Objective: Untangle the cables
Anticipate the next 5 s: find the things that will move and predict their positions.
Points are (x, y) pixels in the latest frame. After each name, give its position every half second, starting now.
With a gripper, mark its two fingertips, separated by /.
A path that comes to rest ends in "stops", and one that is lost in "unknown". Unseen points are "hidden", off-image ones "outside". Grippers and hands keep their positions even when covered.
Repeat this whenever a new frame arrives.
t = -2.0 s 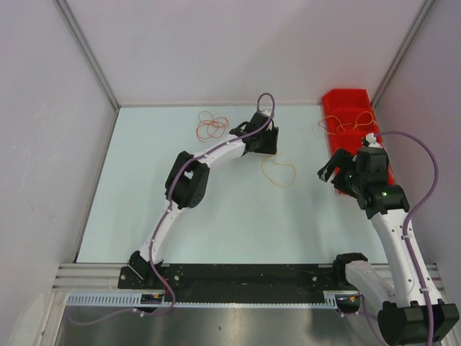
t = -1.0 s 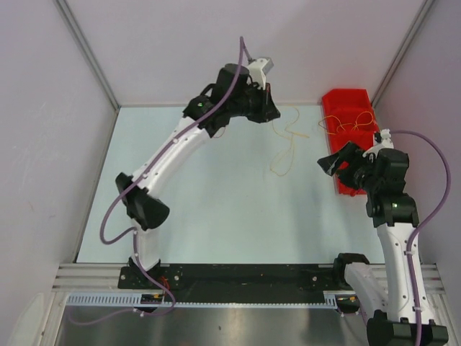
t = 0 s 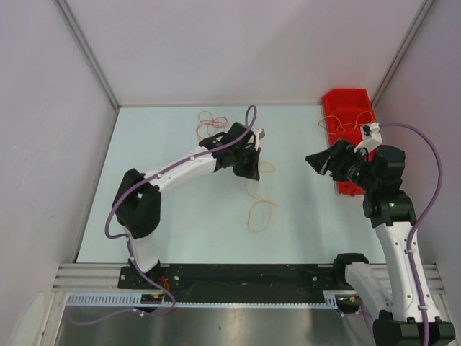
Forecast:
yellow cable: (260, 197) (259, 192) (259, 192) (259, 192) (260, 194) (259, 203) (253, 212) (250, 207) (249, 206) (249, 206) (244, 207)
robot's left gripper: (258, 179)/(258, 179) (225, 178)/(245, 184) (202, 186)/(221, 190) (236, 223)/(236, 223) (259, 231)/(259, 231) (262, 222)/(262, 222) (253, 204)/(253, 204) (236, 196)/(241, 197) (194, 187)/(211, 189) (180, 195)/(199, 198) (179, 193)/(198, 196)
robot's right gripper: (307, 157)/(323, 162) (292, 169)/(310, 173) (270, 178)/(290, 180) (261, 153)/(262, 153) (261, 161)/(261, 161) (266, 182)/(266, 182) (264, 207)/(265, 208) (263, 190)/(279, 195) (253, 196)/(276, 202) (246, 200)/(269, 206) (235, 201)/(258, 204)

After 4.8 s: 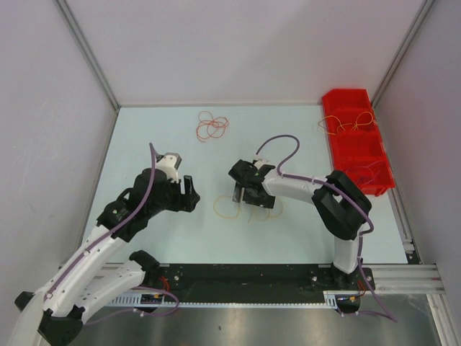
yellow cable: (248, 207) (239, 206) (235, 206) (246, 193) (284, 159) (329, 139) (348, 135) (355, 133) (352, 119) stops
robot's right gripper: (241, 201)/(264, 206) (232, 202)/(255, 204) (243, 203)/(243, 203) (252, 192)/(252, 192) (285, 153)/(285, 153) (340, 131)/(340, 131) (364, 125)/(364, 125) (363, 129)/(363, 129) (362, 112)/(362, 112) (359, 114)/(359, 114) (355, 117)/(355, 117)

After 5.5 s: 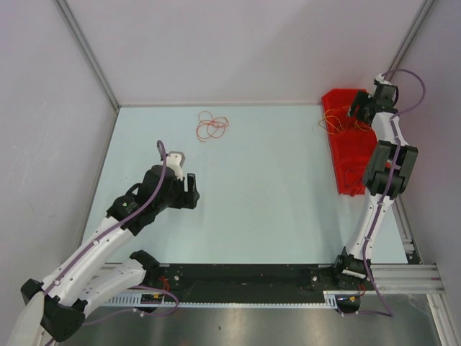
orange-red cable: (212, 126) (212, 126) (212, 126) (212, 126) (212, 126) (212, 126) (214, 128) (219, 128) (229, 115) (230, 143) (243, 173)
robot's left gripper: (178, 192)/(198, 195) (178, 192)/(197, 195) (178, 189)/(199, 190) (200, 153)/(222, 152) (207, 128)/(226, 127) (212, 127)/(228, 125) (221, 130)/(233, 127) (232, 129)/(232, 129) (235, 113)/(235, 113) (237, 123)/(237, 123) (248, 166)/(248, 166)
robot's right gripper: (348, 114)/(364, 120) (348, 91)/(367, 99) (284, 143)/(304, 148) (268, 182)/(288, 184) (265, 181)/(284, 182) (264, 178)/(281, 179) (264, 179)/(280, 180) (264, 179)/(281, 180) (266, 179)/(282, 179) (273, 163)/(289, 160) (273, 159)/(285, 168)

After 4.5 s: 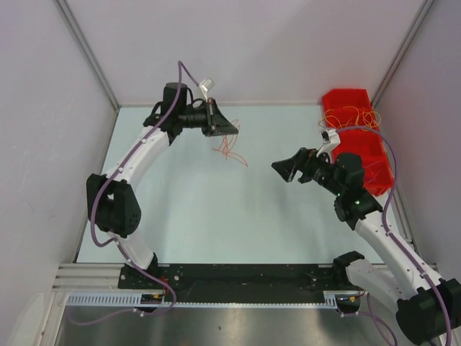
orange-red cable: (230, 145) (243, 175) (248, 174) (251, 178) (254, 179) (259, 176) (271, 161) (295, 139) (319, 130) (333, 132) (348, 133)
robot's left gripper: (238, 132)/(238, 132) (251, 168)/(251, 168) (258, 171)/(258, 171) (263, 177)/(263, 177) (266, 176)/(266, 176) (250, 169)/(267, 181) (192, 177)/(216, 187) (176, 196)/(200, 203) stops
robot's right gripper: (273, 164)/(289, 161) (272, 159)/(282, 170) (267, 152)/(270, 170) (263, 155)/(265, 171) (262, 162)/(264, 167) (263, 164)/(263, 164) (272, 147)/(272, 147) (298, 124)/(298, 124) (335, 111)/(335, 111) (365, 108)/(365, 108) (360, 113)/(360, 113)

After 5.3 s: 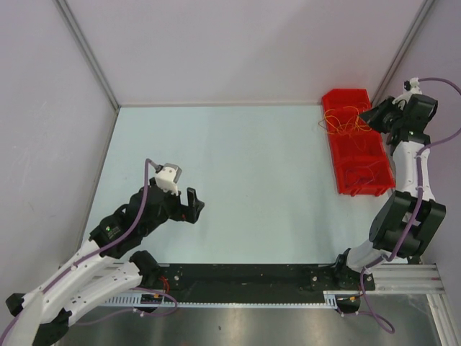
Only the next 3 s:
orange-red cable: (356, 134) (358, 139) (357, 143) (356, 145) stops
robot's right gripper: (362, 115)/(362, 115) (366, 122)/(366, 122) (368, 131)/(368, 131) (357, 124)/(377, 137) (337, 110)/(361, 120) (300, 133)/(325, 137) (319, 156)/(344, 163)

